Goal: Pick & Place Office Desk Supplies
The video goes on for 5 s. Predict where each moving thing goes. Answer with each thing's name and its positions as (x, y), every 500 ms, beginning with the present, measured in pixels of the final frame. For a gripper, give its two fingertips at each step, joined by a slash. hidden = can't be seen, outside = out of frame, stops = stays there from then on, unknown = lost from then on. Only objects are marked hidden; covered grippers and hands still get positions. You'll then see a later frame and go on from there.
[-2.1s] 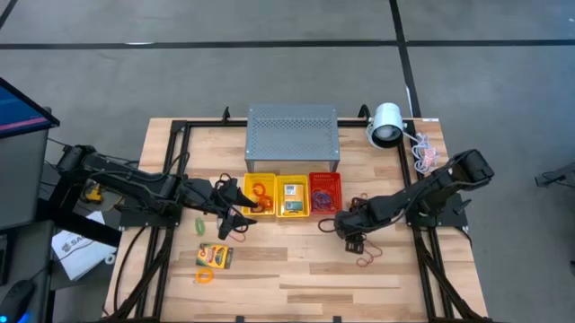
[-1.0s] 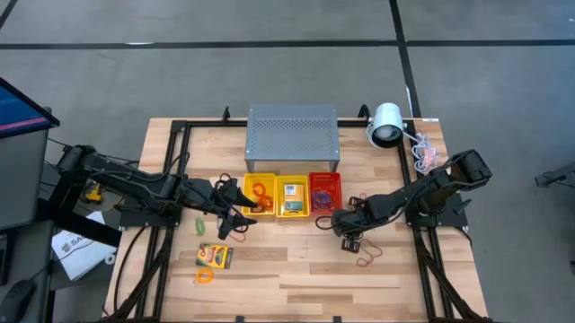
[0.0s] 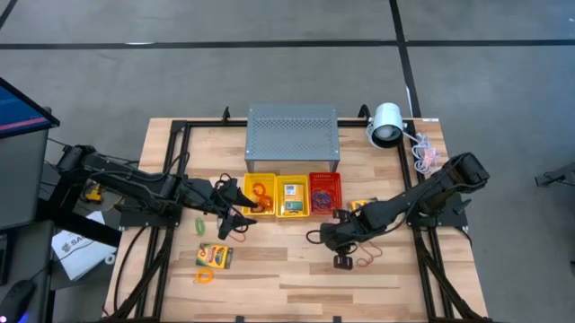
robot's left gripper: (258, 207)/(257, 221) (257, 208)/(256, 223) (257, 209)/(256, 223) (255, 215)/(253, 229) stops
robot's right gripper: (330, 245)/(330, 245) (327, 235)/(327, 235) (326, 221)/(326, 221) (327, 203)/(327, 203) (332, 184)/(332, 184) (329, 186)/(329, 186) (326, 198)/(326, 198) (323, 199)/(323, 199) (320, 204)/(321, 198) (318, 212)/(319, 198) (341, 235)/(342, 221)

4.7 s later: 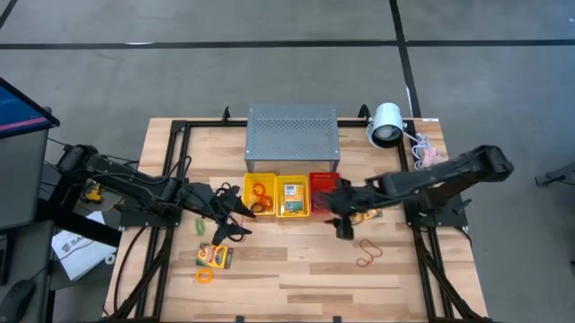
robot's right gripper: (324, 220)/(325, 206) (351, 247)/(352, 233) (370, 250)/(372, 236) (368, 247)/(369, 234) (367, 276)/(367, 262) (369, 269)/(369, 255) (364, 270)/(364, 256) (362, 270)/(362, 256) (362, 268)/(362, 260) (361, 263)/(361, 263) (352, 255)/(352, 255)

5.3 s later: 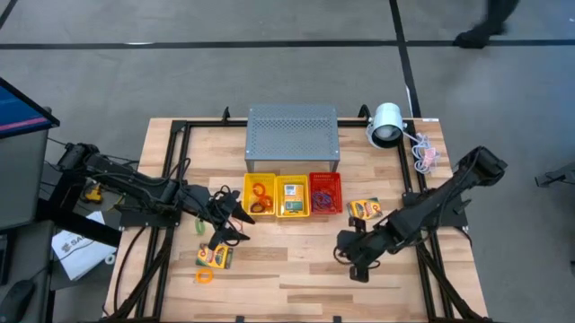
red rubber band: hidden (325, 257) (321, 241) (321, 214) (324, 198) (327, 193) hidden hidden hidden hidden hidden
robot's right gripper: (340, 255)/(340, 255) (331, 249)/(331, 249) (321, 238)/(321, 238) (324, 207)/(324, 207) (327, 185)/(327, 185) (329, 179)/(329, 179) (325, 190)/(325, 190) (324, 197)/(324, 197) (327, 198)/(327, 198) (326, 202)/(327, 194) (322, 201)/(324, 190)

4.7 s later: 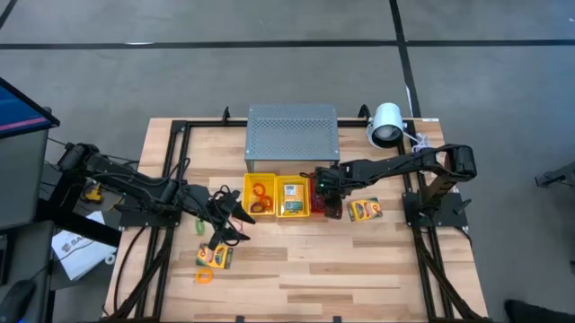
robot's right gripper: (326, 203)/(327, 193) (322, 199)/(323, 188) (324, 196)/(325, 185) (323, 190)/(325, 178) (323, 192)/(324, 179) (322, 192)/(324, 179) (322, 192)/(324, 179) (348, 205)/(349, 192) (367, 217)/(367, 204) (368, 214)/(369, 197) (368, 212)/(368, 196)

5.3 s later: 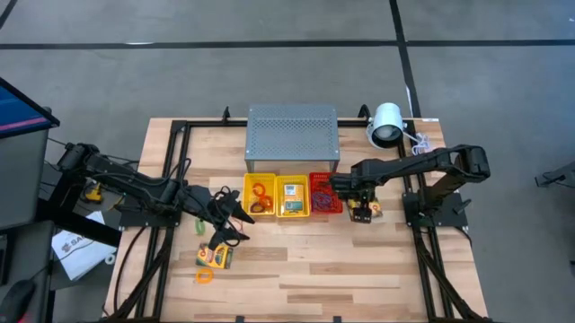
yellow crayon box: (365, 210) (365, 210) (365, 210) (365, 210) (365, 210) (365, 210) (364, 209) (368, 207) (365, 206) (334, 201) (302, 196)
robot's left gripper: (254, 224)/(250, 239) (254, 224)/(249, 239) (254, 224)/(249, 239) (254, 224)/(249, 239) (254, 224)/(249, 239) (254, 224)/(250, 239) (255, 224)/(250, 239) (256, 224)/(251, 238) (257, 223)/(252, 237) (262, 210)/(259, 223) (277, 204)/(276, 214)
robot's right gripper: (361, 212)/(363, 195) (369, 208)/(372, 187) (373, 206)/(374, 184) (364, 214)/(362, 193) (368, 221)/(365, 201) (369, 222)/(366, 202) (366, 219)/(364, 204) (369, 215)/(369, 198) (369, 217)/(370, 200) (336, 206)/(337, 188) (314, 198)/(312, 180)

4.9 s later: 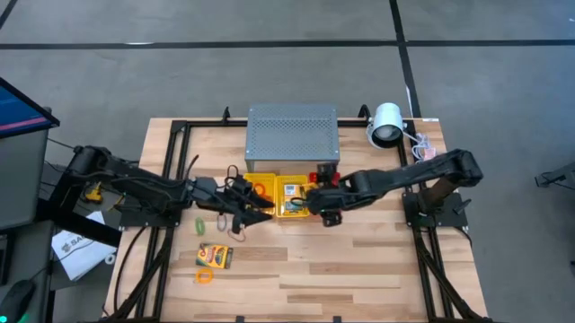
yellow crayon box: (303, 196) (299, 194) (295, 192) (292, 190) (292, 190) (292, 188) (291, 181) (291, 181) (289, 185) (290, 189) (291, 189)
robot's left gripper: (275, 205)/(273, 216) (281, 194)/(283, 202) (295, 194)/(297, 202) (297, 192)/(298, 196) (298, 194)/(298, 194) (297, 194)/(297, 194) (287, 187)/(288, 187) stops
robot's right gripper: (318, 199)/(316, 182) (307, 197)/(305, 179) (305, 196)/(303, 178) (304, 196)/(302, 178) (304, 196)/(303, 178) (306, 198)/(304, 180) (316, 199)/(315, 174) (326, 199)/(328, 173) (337, 201)/(341, 176) stops

